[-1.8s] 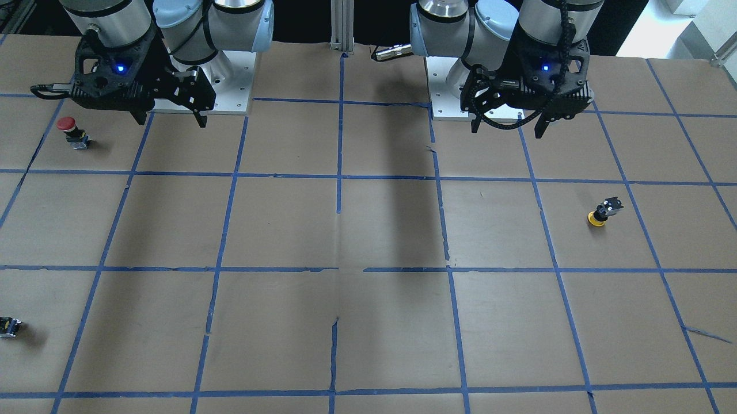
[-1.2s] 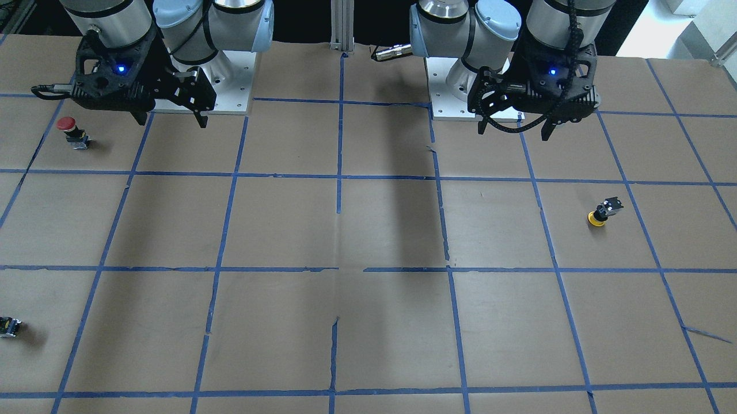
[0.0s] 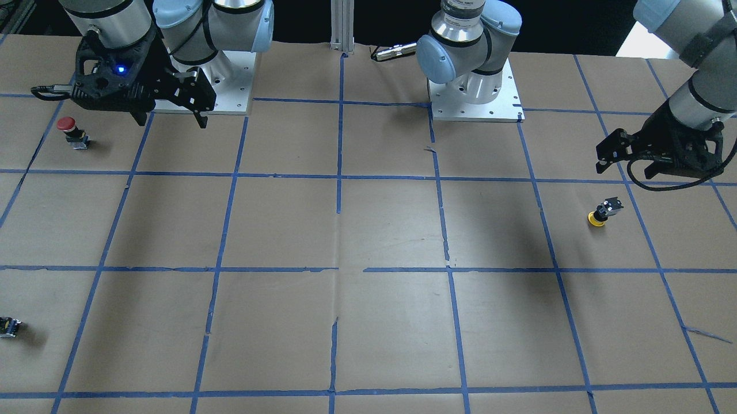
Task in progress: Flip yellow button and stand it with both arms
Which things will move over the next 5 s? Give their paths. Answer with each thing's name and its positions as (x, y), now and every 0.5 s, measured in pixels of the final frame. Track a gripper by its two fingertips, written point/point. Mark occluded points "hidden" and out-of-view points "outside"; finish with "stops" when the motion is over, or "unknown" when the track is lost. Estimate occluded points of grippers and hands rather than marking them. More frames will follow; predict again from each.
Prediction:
yellow push button: (605, 212) (605, 212) (605, 212) (605, 212) (606, 212) (606, 212) (558, 196) (464, 156) (373, 102) (315, 62) (294, 38)
robot's left gripper: (644, 180)/(601, 178) (640, 191)/(603, 192) (632, 203)/(597, 203) (628, 207)/(595, 207) (620, 208)/(597, 207) (619, 207)/(603, 206) (564, 194)/(548, 189) (471, 157)/(455, 145) (373, 107)/(359, 87) (322, 59)/(312, 30) (305, 47)/(298, 16)
robot's right gripper: (202, 123)/(148, 121) (202, 125)/(146, 123) (203, 125)/(148, 123) (204, 125)/(149, 123) (204, 125)/(150, 123) (203, 127)/(150, 125) (201, 128)/(147, 125) (207, 126)/(157, 118) (235, 106)/(204, 93) (225, 95)/(214, 72) (218, 93)/(225, 57)

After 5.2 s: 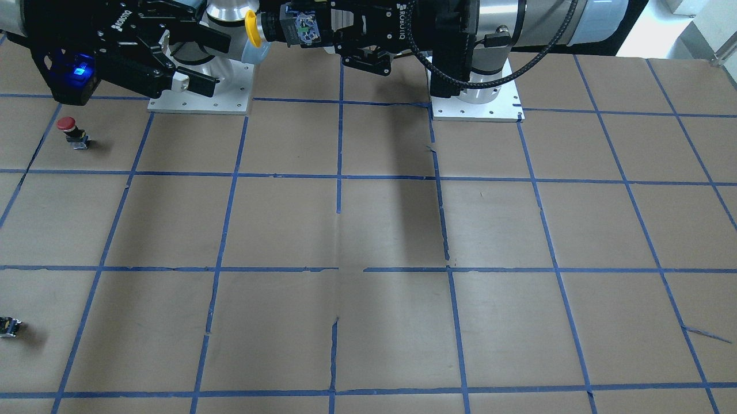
yellow push button: (284, 28) (279, 24) (279, 23) (279, 21) (278, 18) (276, 17) (246, 46) (215, 75) (184, 104) (114, 127) (49, 149)
robot's left gripper: (300, 41)/(293, 10) (297, 36)/(289, 6) (296, 34)/(288, 4) (296, 32)/(288, 2) (296, 31)/outside (298, 30)/outside (311, 38)/outside (332, 71)/(306, 17) (393, 130)/(350, 103) (490, 141)/(436, 139) (530, 130)/(470, 126)
robot's right gripper: (215, 88)/(229, 47) (215, 70)/(236, 25) (231, 54)/(249, 8) (242, 47)/(257, 2) (257, 39)/(264, 17) (256, 38)/(262, 18) (249, 43)/(257, 22) (188, 82)/(199, 64) (166, 113)/(168, 100) (110, 128)/(99, 121) (54, 153)/(33, 152)

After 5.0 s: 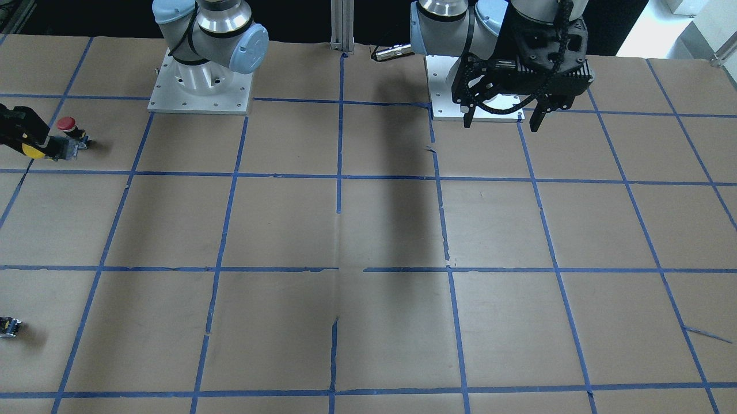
yellow push button: (51, 147) (27, 166) (12, 181) (13, 187) (16, 194) (32, 200) (39, 202) (44, 203) (48, 205) stops
robot's right gripper: (57, 150)/(37, 149) (31, 169)/(6, 175) (23, 175)/outside (26, 183)/(6, 197) (27, 181)/(11, 196) (42, 188)/(29, 203) (54, 191)/(43, 206) (53, 190)/(43, 206) (58, 192)/(48, 208) (59, 184)/(40, 215) (44, 167)/(15, 199)

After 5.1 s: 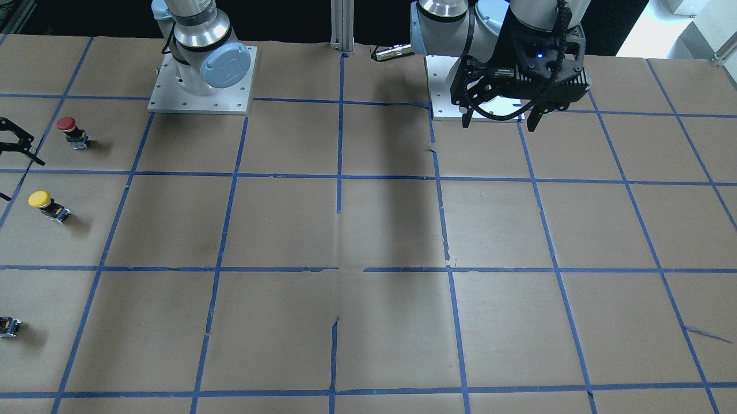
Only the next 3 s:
robot's right gripper: (43, 162)/(9, 194) (64, 153)/(14, 172) (126, 159)/(77, 155) (188, 139)/(140, 127) (206, 114)/(156, 102) (203, 104)/(151, 92) (200, 103)/(149, 91)

